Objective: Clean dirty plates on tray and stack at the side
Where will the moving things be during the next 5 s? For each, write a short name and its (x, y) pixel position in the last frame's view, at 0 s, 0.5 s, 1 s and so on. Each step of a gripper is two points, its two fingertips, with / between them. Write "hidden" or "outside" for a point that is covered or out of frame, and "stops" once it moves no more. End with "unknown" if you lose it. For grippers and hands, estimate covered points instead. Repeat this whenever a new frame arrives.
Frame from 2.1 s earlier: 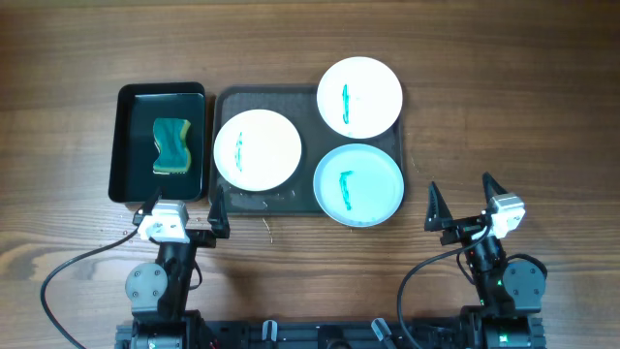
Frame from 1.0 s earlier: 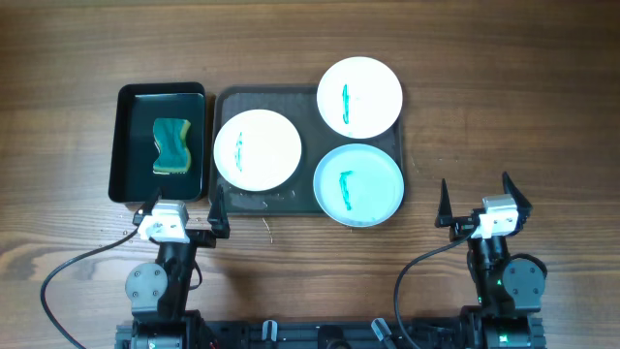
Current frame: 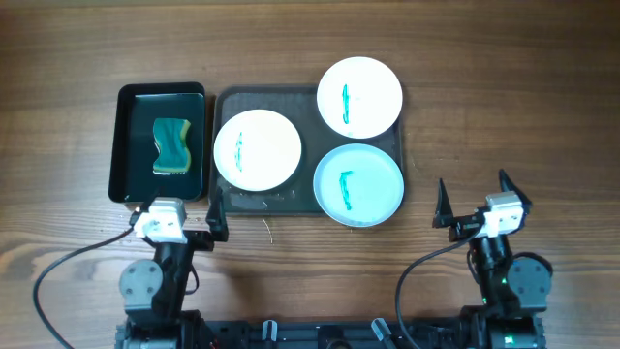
green and yellow sponge: (171, 146) (171, 146) (171, 146) (171, 146) (171, 146) (171, 146) (171, 148) (171, 150) (173, 153) (185, 148) (216, 137)
robot's left gripper: (163, 186)/(215, 189) (144, 163)/(202, 162) (164, 132)/(216, 126) (151, 133)/(203, 120) (145, 135)/(199, 122) (145, 133)/(189, 125) (142, 151)/(172, 143) (162, 136)/(178, 133) (172, 151)/(172, 151) (181, 140)/(182, 140) (215, 132)/(216, 132)
robot's right gripper: (442, 179)/(499, 170) (431, 146)/(483, 131) (386, 117)/(418, 110) (313, 108)/(333, 109) (294, 145)/(306, 145) (298, 150)/(299, 150) (298, 150)/(299, 150) (298, 150)/(299, 150) (298, 150)/(299, 150) (298, 149)/(298, 149) (303, 151)/(303, 151)

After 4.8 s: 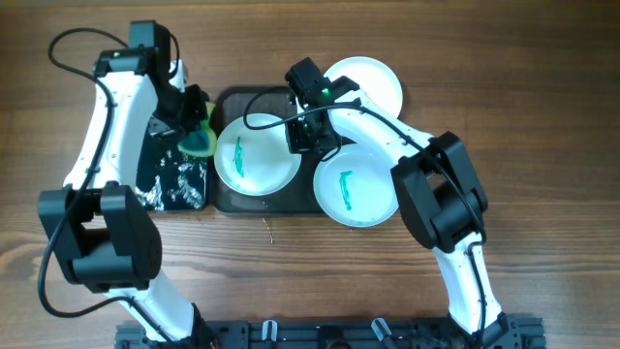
green and yellow sponge: (198, 131) (243, 145) (253, 158) (265, 156) (255, 156) (244, 156) (222, 142) (200, 129) (188, 125) (179, 124) (179, 124)
white plate: (258, 154) (263, 154) (264, 154) (261, 153) (261, 157) (260, 162) (262, 161) (265, 159) (277, 133) (291, 100) (320, 86)
robot's left gripper: (198, 128)/(198, 128) (243, 146)/(243, 146) (257, 158)/(257, 158) (248, 154)/(248, 154) (258, 150)/(258, 150) (239, 155)/(239, 155) (267, 151)/(268, 151) (209, 123)/(209, 123) (171, 115)/(171, 115) stops
robot's right gripper: (298, 150)/(298, 150) (304, 151)/(304, 151) (304, 151)/(304, 151) (300, 151)/(300, 151) (302, 154)/(303, 154) (299, 156)/(299, 156) (300, 155)/(300, 155) (303, 156)/(303, 156) (317, 111)/(317, 111) (315, 93)/(315, 93) (303, 101)/(304, 101)

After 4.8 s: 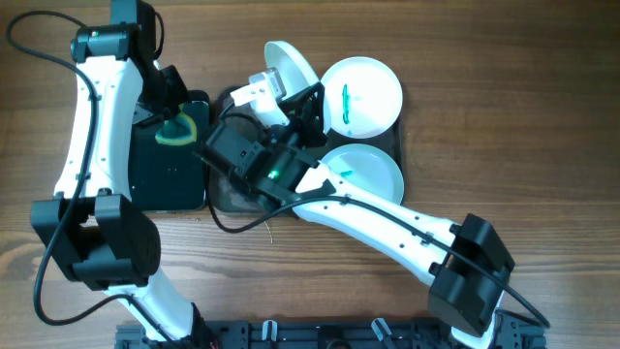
green and yellow sponge: (175, 124) (186, 124) (195, 123) (197, 123) (211, 122) (217, 120) (218, 119) (218, 119) (231, 127) (243, 136) (251, 144)
white plate: (296, 87) (368, 82) (456, 95) (459, 145) (457, 151) stops
light blue plate: (358, 185) (358, 185) (358, 185) (358, 185) (358, 185) (357, 185) (322, 184) (295, 174) (285, 162) (281, 156) (280, 152)
robot's left gripper: (171, 115)/(171, 115) (172, 115)/(172, 115) (191, 114)/(191, 114) (194, 114)/(194, 114) (203, 114)/(203, 114) (217, 112)/(217, 112) (217, 112)/(217, 112) (217, 112)/(217, 112) (224, 112)/(225, 112) (242, 132)/(242, 132) (242, 130)/(242, 130)
robot's right gripper: (318, 86)/(318, 86) (311, 111)/(311, 111) (512, 110)/(513, 111) (494, 165)/(503, 172) (421, 160)/(436, 165) (395, 193)/(403, 194) (376, 191)/(377, 191) (326, 173)/(334, 176) (325, 154)/(331, 155) (304, 154)/(325, 155) (314, 144)/(316, 144)

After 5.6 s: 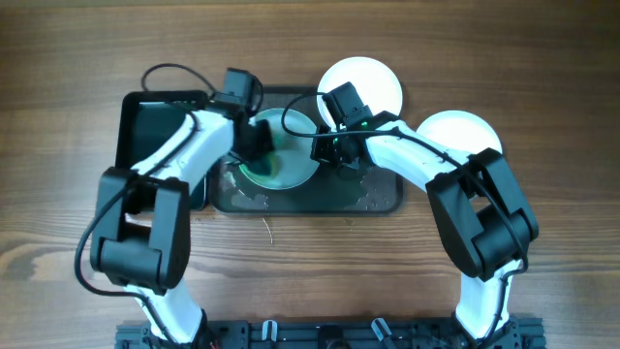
green and yellow sponge: (260, 152) (286, 158) (267, 159) (273, 149) (259, 143) (238, 140) (217, 136) (224, 128) stops
light blue plate: (278, 148) (278, 148) (274, 154) (273, 151) (280, 149) (289, 148) (298, 146) (307, 122) (314, 112) (360, 127) (430, 125)
robot's left gripper: (260, 153)/(260, 153) (299, 161)/(300, 161) (251, 153)/(251, 153) (284, 152)/(284, 152) (285, 166)/(285, 166) (245, 153)/(246, 153) (214, 128)/(214, 128) (221, 118)/(221, 118) stops
robot's right gripper: (318, 157)/(319, 157) (318, 157)/(318, 157) (313, 160)/(313, 160) (313, 161)/(313, 161) (312, 164)/(312, 164) (312, 162)/(312, 162) (342, 146)/(342, 146) (346, 118)/(346, 118) (340, 95)/(341, 95) (362, 125)/(362, 125) (523, 144)/(523, 144)

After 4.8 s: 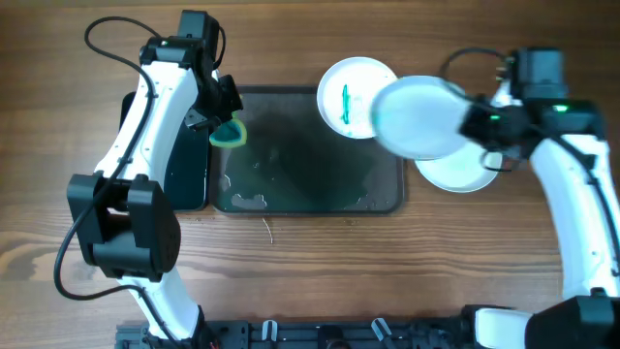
green and yellow sponge: (228, 127) (228, 127) (228, 127) (228, 127) (228, 127) (228, 127) (233, 125) (237, 123) (272, 147) (286, 153) (288, 150)
light blue plate: (423, 117) (441, 137) (451, 148) stops
white plate: (359, 97) (359, 97) (359, 97) (359, 97) (337, 119) (304, 151) (298, 147) (293, 142) (290, 144) stops
robot's left gripper: (224, 119)/(225, 119) (225, 119)/(225, 118) (225, 119)/(225, 119) (225, 118)/(225, 118) (225, 118)/(225, 118) (225, 118)/(225, 118) (225, 116)/(225, 116) (236, 115)/(236, 115) (277, 144)/(277, 144) (307, 147)/(307, 147) (254, 145)/(254, 145)
robot's right gripper: (468, 127)/(469, 127) (516, 160)/(516, 161) (481, 129)/(502, 140) (396, 107)/(409, 115) (380, 131)/(381, 131) (331, 159)/(352, 162) (330, 136)/(339, 133) (332, 152)/(332, 152) (330, 155)/(330, 155) stops

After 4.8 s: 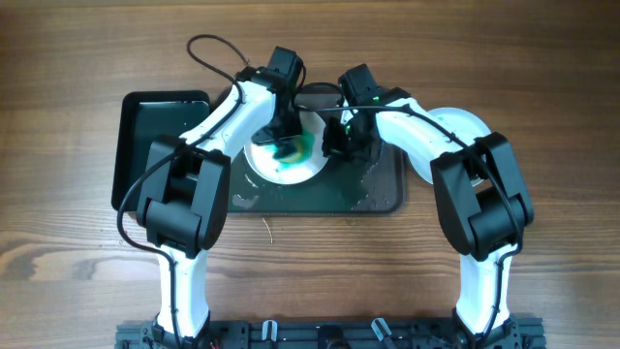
green and yellow sponge: (292, 145) (282, 157) (298, 135) (266, 154) (241, 118) (233, 106) (232, 106) (232, 106) (232, 106) (232, 106) (239, 110)
white plate: (287, 145) (289, 148) (288, 145) (284, 154) (288, 155) (318, 140) (328, 121) (326, 123) (290, 154) (290, 154) (293, 142)
robot's left gripper: (276, 140)/(276, 140) (280, 154)/(281, 154) (291, 130)/(291, 130) (250, 151)/(250, 151) (242, 106)/(242, 106) (228, 100)/(228, 100) stops
robot's right gripper: (327, 156)/(327, 156) (328, 158)/(329, 158) (328, 157)/(328, 157) (324, 160)/(325, 160) (325, 161)/(326, 161) (367, 136)/(368, 136) (367, 110)/(368, 110) (366, 119)/(367, 119) (321, 150)/(336, 150) (314, 133)/(326, 129) (334, 147)/(334, 147)

